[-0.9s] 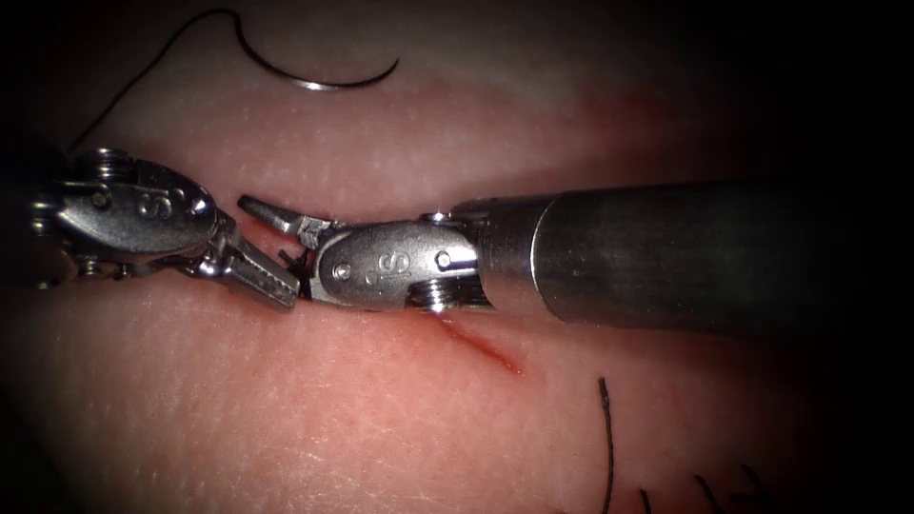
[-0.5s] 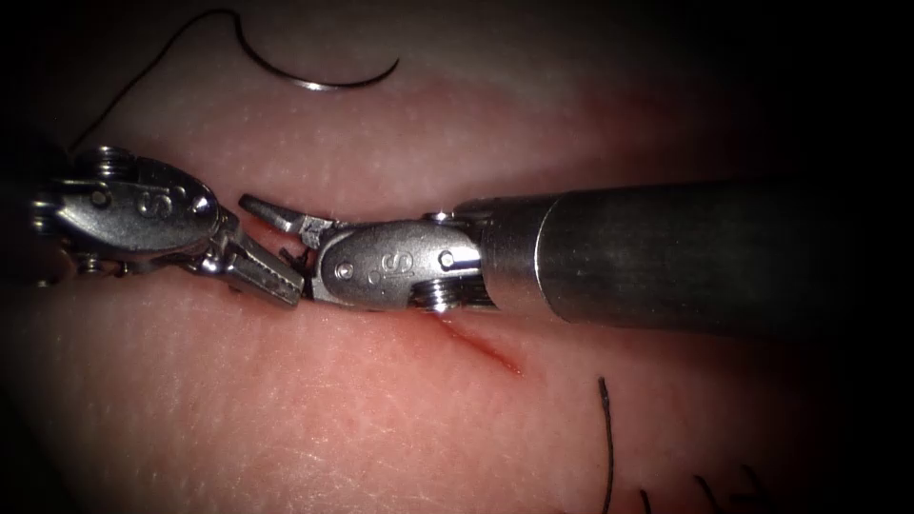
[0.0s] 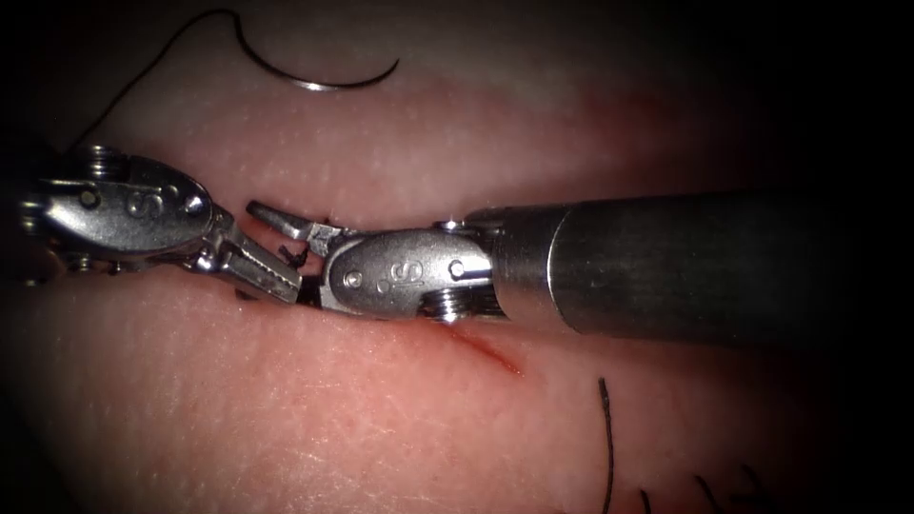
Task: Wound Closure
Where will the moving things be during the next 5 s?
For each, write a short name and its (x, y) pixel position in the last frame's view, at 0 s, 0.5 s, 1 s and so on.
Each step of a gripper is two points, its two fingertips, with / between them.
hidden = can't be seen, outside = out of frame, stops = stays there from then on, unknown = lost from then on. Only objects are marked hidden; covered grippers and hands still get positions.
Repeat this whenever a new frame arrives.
short black suture piece: (281, 287) (278, 289) (275, 290) (273, 292) (274, 295) (275, 299) (279, 311) (317, 343) (440, 418) (477, 474) (468, 464)
left gripper: (299, 284)/(293, 301) (295, 287)/(289, 304) (292, 291)/(285, 307) (291, 294)/(284, 310) (293, 298)/(286, 315) (295, 305)/(288, 323) (300, 326)/(293, 345) (343, 368)/(336, 390) (474, 447)/(468, 470) (511, 504)/(504, 512) (488, 465)/(476, 512)
right gripper: (250, 207)/(238, 293) (232, 208)/(222, 294) (214, 208)/(206, 296) (202, 207)/(194, 296) (200, 205)/(189, 292) (213, 199)/(200, 287) (288, 182)/(270, 271) (408, 150)/(387, 240) (484, 143)/(463, 228) (488, 147)/(467, 231) (493, 150)/(471, 234)

